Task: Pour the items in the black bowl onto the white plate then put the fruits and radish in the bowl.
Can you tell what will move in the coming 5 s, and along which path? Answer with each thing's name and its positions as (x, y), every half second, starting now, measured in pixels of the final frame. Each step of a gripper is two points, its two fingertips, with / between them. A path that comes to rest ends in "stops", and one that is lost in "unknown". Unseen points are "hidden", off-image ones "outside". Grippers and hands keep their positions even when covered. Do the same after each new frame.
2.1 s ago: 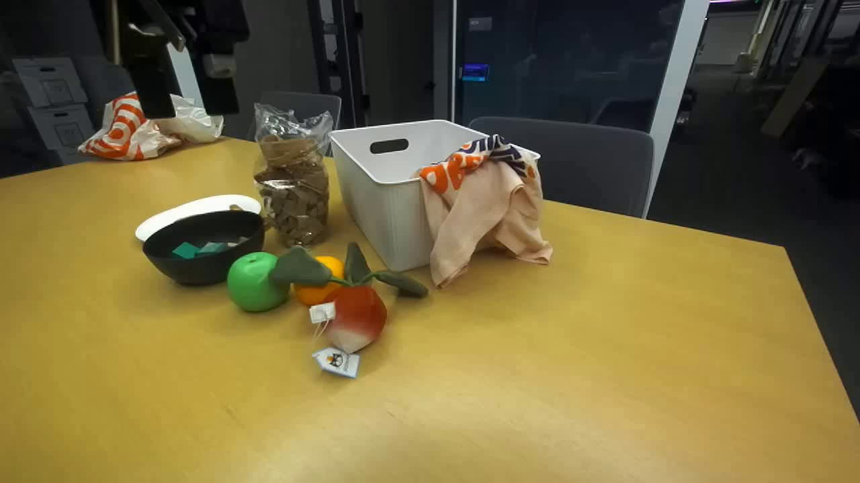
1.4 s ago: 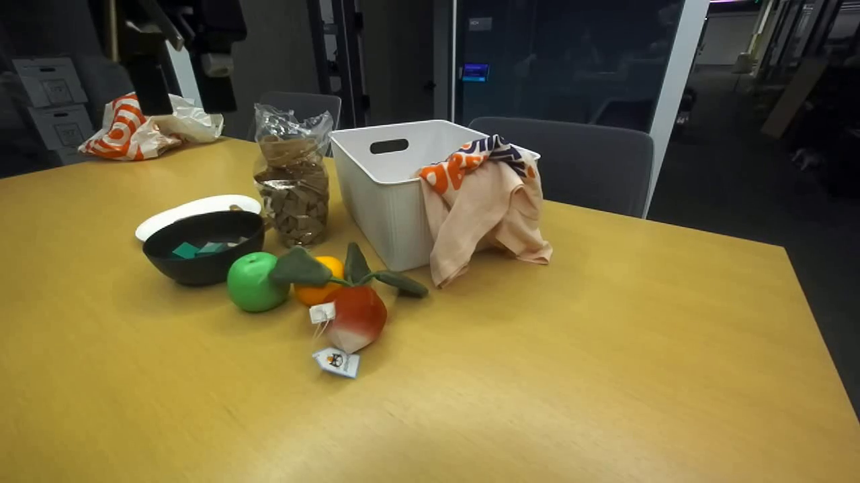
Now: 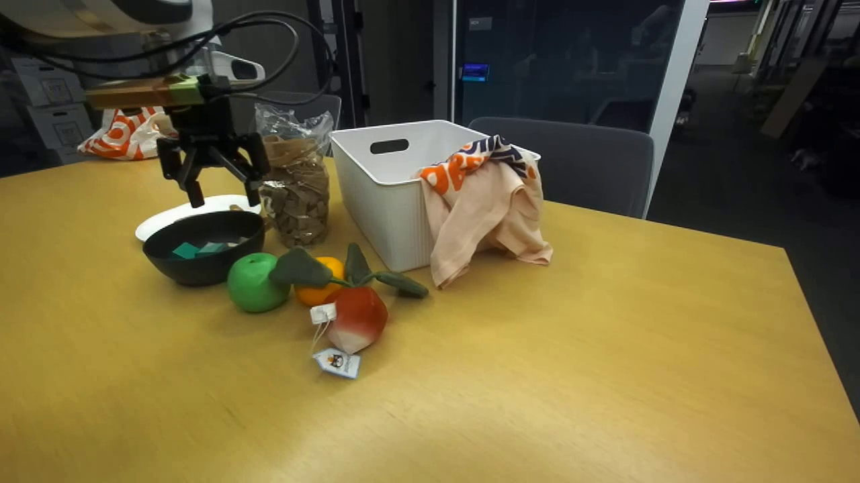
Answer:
black bowl: (204, 248) (204, 248) (204, 248) (204, 248) (205, 248) (205, 247) (212, 244) (210, 238) (166, 231) (146, 226) (175, 206)
teal block: (185, 252) (185, 252) (185, 252) (186, 252) (187, 252) (189, 251) (204, 244) (222, 235) hidden hidden hidden
teal block: (212, 251) (212, 251) (212, 251) (212, 251) (214, 250) (215, 250) (225, 245) (238, 239) hidden hidden hidden
gripper: (253, 205)/(200, 207) (284, 200)/(234, 196) (283, 202)/(232, 196) (288, 235)/(239, 228) (287, 251)/(244, 238) (274, 250)/(254, 241) (267, 251)/(262, 249) (259, 254)/(254, 253) (221, 232)/(215, 231) (190, 219)/(184, 219) (193, 185)/(189, 186)

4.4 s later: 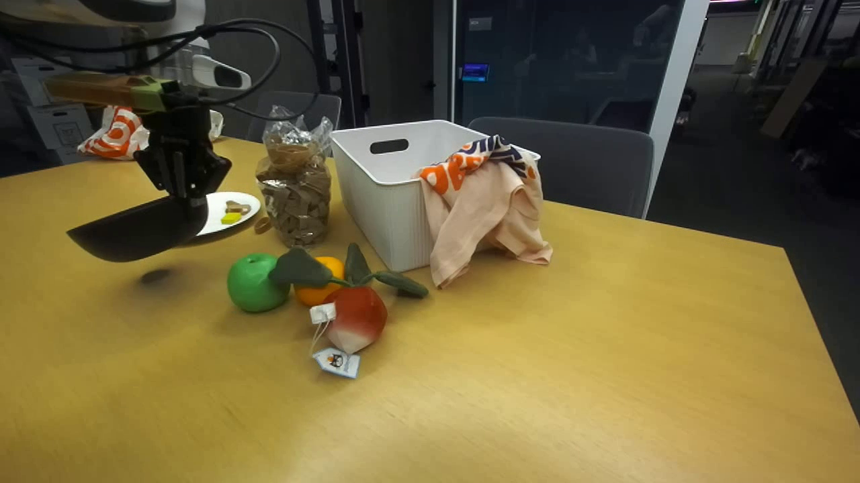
black bowl: (140, 229) (169, 210) (198, 190) (206, 178) (211, 167) (217, 162) (217, 158) (214, 148) (212, 139) (218, 138) (218, 125)
small orange disc: hidden hidden hidden hidden hidden hidden hidden hidden hidden (203, 275) (220, 318)
teal block: hidden hidden hidden hidden hidden hidden (204, 175) (202, 184) (200, 218) stops
teal block: hidden hidden hidden hidden hidden hidden hidden hidden (184, 191) (162, 215) (160, 213)
gripper: (196, 222)/(190, 221) (186, 193)/(182, 193) (231, 165)/(227, 167) (233, 157)/(230, 159) (227, 137)/(225, 140) (226, 133)/(224, 135) (222, 127)/(220, 130) (215, 115)/(213, 117) (213, 108)/(211, 111) stops

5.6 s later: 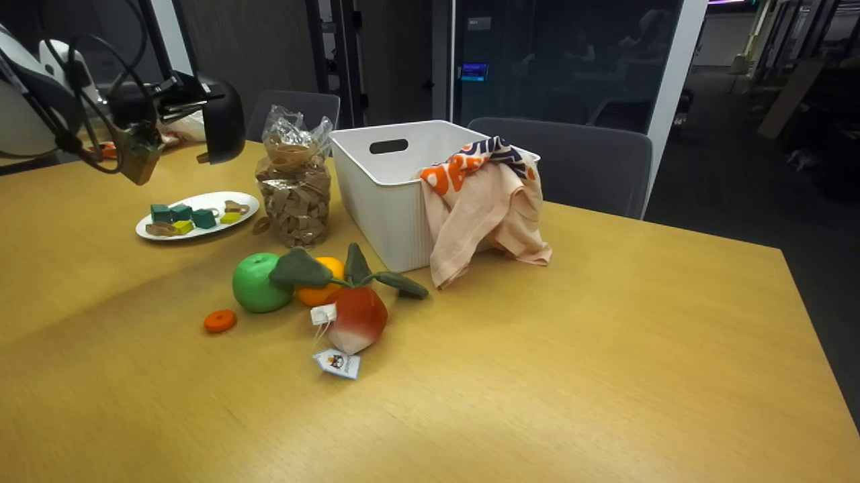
black bowl: (222, 122) (219, 128) (220, 142) (215, 92) (201, 114) (205, 107) (226, 130) (245, 155) (209, 196) (173, 238) (139, 251)
tan rubber band: (204, 157) (200, 165) (203, 180) (207, 134) (187, 171) (188, 212) (188, 212) (188, 212) hidden hidden hidden
gripper: (217, 90)/(215, 92) (213, 98)/(211, 100) (213, 108)/(211, 111) (202, 51)/(202, 54) (182, 79)/(182, 83) (188, 65)/(187, 69) (242, 92)/(239, 94) (285, 131)/(281, 132) (267, 197)/(262, 197) (223, 240)/(219, 240) (204, 259)/(199, 258)

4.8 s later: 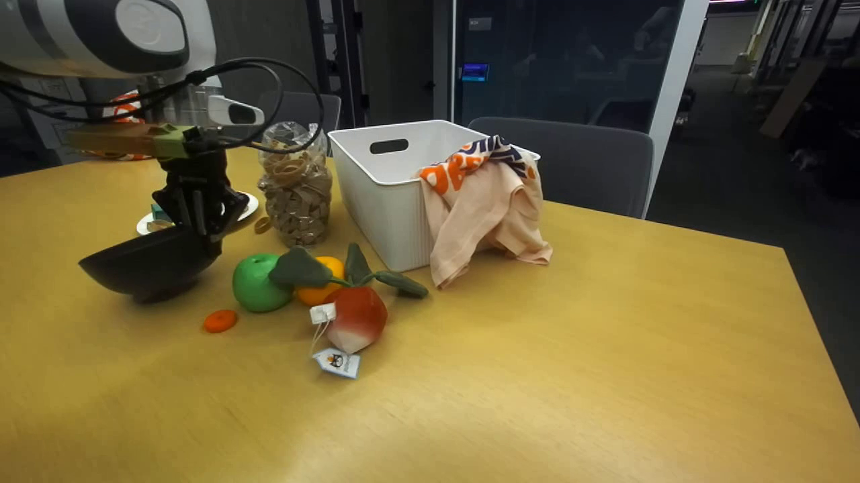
black bowl: (152, 263) (119, 234) (134, 235) (154, 245) (162, 253) stops
green apple: (263, 282) (263, 282) (263, 282) (263, 282) (263, 282) (263, 282) (263, 282) (262, 282) (258, 281) (255, 281) (236, 250)
gripper: (215, 256)/(211, 256) (191, 237)/(186, 237) (196, 245)/(190, 244) (217, 253)/(212, 252) (226, 260)/(206, 256) (252, 250)/(201, 242) (270, 250)/(219, 237) (287, 255)/(239, 247) (290, 272)/(243, 266) (287, 283)/(247, 278) (272, 254)/(231, 249)

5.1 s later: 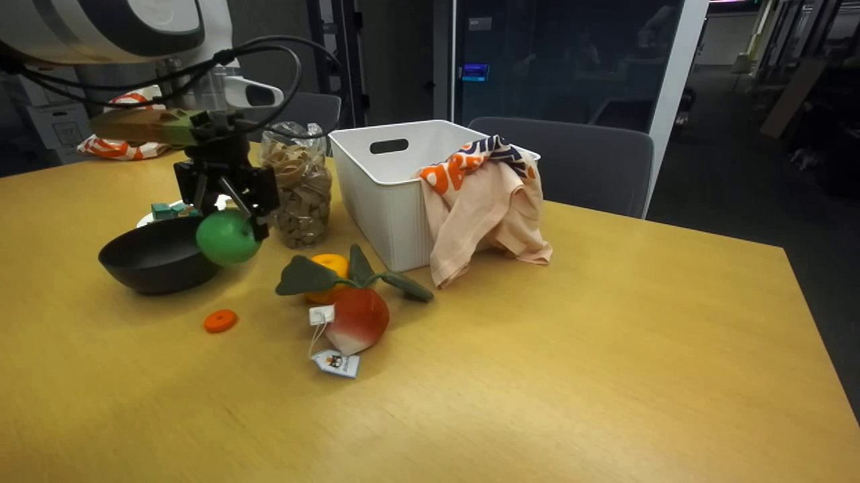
green apple: (228, 237) (182, 211) (156, 215) (177, 246) (162, 251) stops
orange fruit: (327, 278) (327, 278) (327, 278) (327, 278) (327, 278) (329, 275) (335, 267) (323, 249) (284, 221) (222, 205) (171, 222)
gripper: (261, 239)/(219, 235) (218, 212)/(168, 208) (194, 215)/(136, 211) (207, 217)/(145, 211) (287, 239)/(238, 227) (331, 255)/(285, 248) (359, 268)/(319, 266) (348, 269)/(320, 266) (310, 232)/(277, 223) (246, 224)/(202, 213) (190, 237)/(140, 232)

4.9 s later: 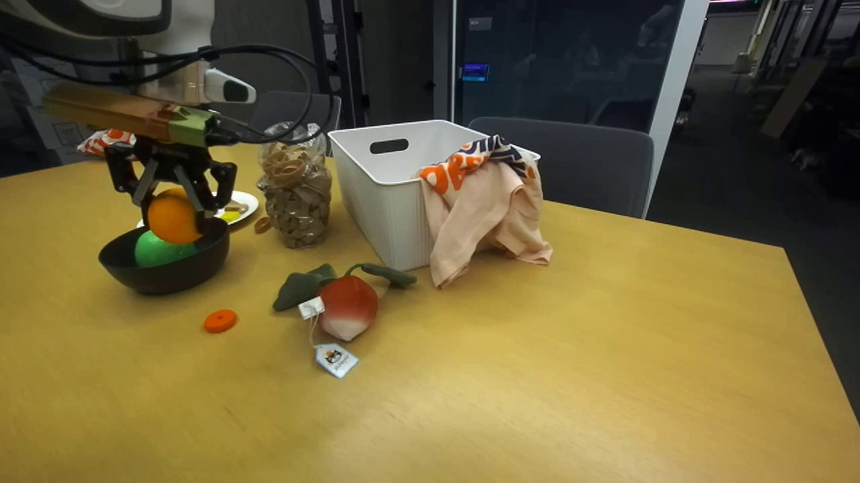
orange fruit: (176, 216) (157, 239) (162, 250) (169, 260) stops
plush radish with leaves: (343, 301) (343, 301) (343, 301) (343, 301) (343, 301) (343, 301) (343, 304) (347, 302) (338, 280) (272, 231) (201, 203)
gripper: (202, 232)/(154, 226) (181, 253)/(131, 250) (197, 254)/(149, 253) (211, 239)/(146, 239) (285, 233)/(229, 230) (351, 248)/(304, 245) (363, 298)/(328, 292) (360, 318)/(343, 312) (363, 279)/(358, 278) (293, 213)/(288, 212) (215, 197)/(208, 195)

